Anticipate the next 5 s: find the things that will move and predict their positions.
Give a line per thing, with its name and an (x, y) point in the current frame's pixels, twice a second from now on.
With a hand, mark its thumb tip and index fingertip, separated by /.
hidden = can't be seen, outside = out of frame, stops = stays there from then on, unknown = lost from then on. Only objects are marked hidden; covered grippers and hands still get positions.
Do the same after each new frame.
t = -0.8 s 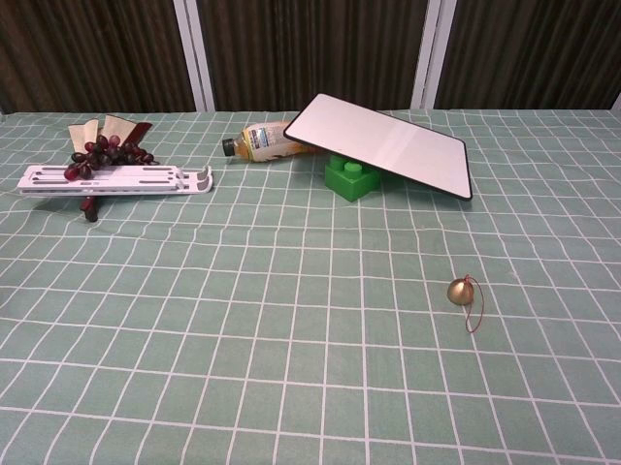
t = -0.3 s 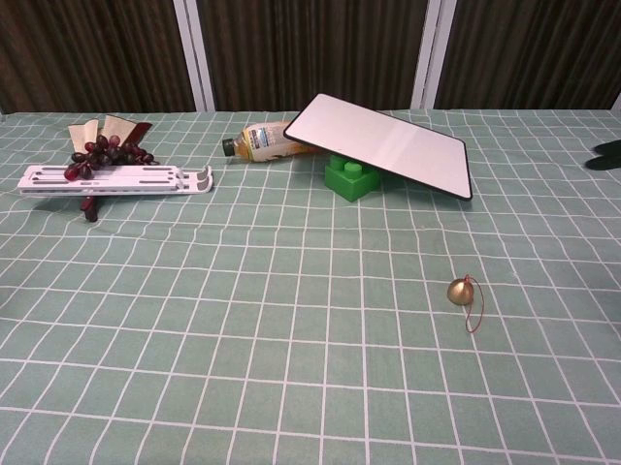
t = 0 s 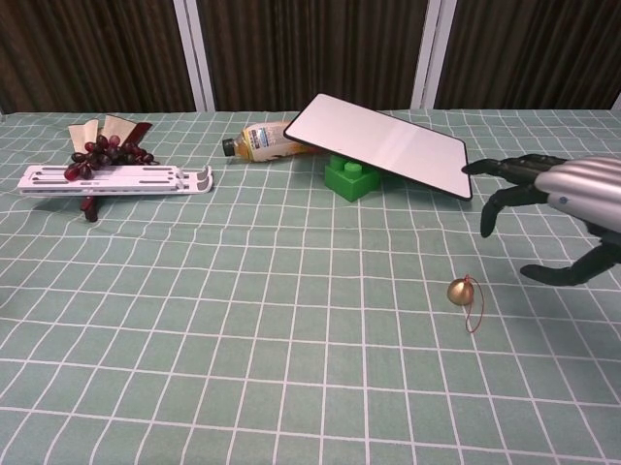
small brass bell with red string: (461, 293) (461, 293) (460, 292) (458, 292) (460, 289) (501, 246) (506, 247) (480, 271) (467, 289) stops
five-fingered robot hand: (522, 270)/(485, 234) (491, 280)/(469, 258) (469, 286)/(459, 274) (462, 285)/(457, 277) (462, 282)/(458, 275) (504, 239)/(500, 233) (509, 239)/(505, 233) (482, 262)/(478, 256) (468, 281)/(465, 274) (470, 285)/(464, 279) (516, 263)/(473, 210)

